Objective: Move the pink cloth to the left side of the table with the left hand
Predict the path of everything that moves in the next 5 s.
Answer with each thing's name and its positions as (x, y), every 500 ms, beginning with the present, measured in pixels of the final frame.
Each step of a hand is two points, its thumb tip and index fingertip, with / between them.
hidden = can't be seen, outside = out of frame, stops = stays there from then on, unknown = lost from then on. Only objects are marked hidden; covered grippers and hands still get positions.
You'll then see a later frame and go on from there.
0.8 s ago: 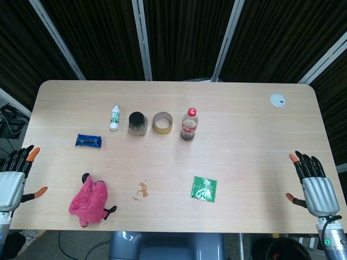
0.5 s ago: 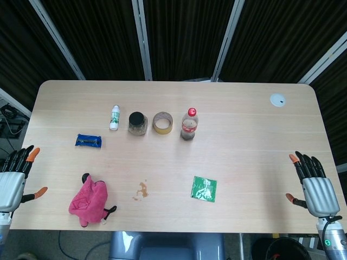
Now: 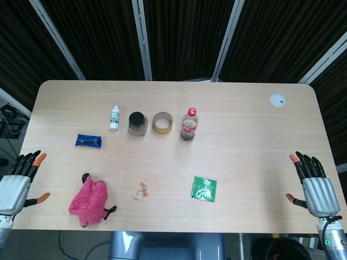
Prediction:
pink cloth: (90, 201) (90, 201) (90, 201) (91, 201) (95, 201) (102, 197) (125, 189) (144, 187) (149, 192) (128, 183) (125, 185)
left robot hand: (49, 194)/(46, 154) (58, 208)/(65, 170) (68, 217)/(84, 181) (80, 216)/(98, 182) (88, 212)/(107, 183) (95, 204)/(105, 185) (118, 195)/(125, 179) (140, 193)/(146, 178) (145, 197)/(151, 183) (124, 189)/(129, 175) (120, 191)/(125, 176)

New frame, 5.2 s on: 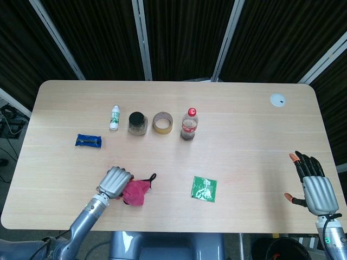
pink cloth: (131, 190) (141, 205) (126, 185) (130, 176) (148, 181) (143, 180) (134, 180) (133, 181) (110, 172) (82, 165) (89, 166)
left robot hand: (125, 196)/(131, 181) (134, 210)/(142, 194) (119, 192)/(125, 176) (124, 184)/(129, 168) (143, 188)/(149, 173) (137, 187)/(142, 171) (128, 188)/(133, 172) (126, 189)/(131, 173) (104, 181)/(107, 163) (73, 176)/(74, 153) (67, 175)/(67, 138)

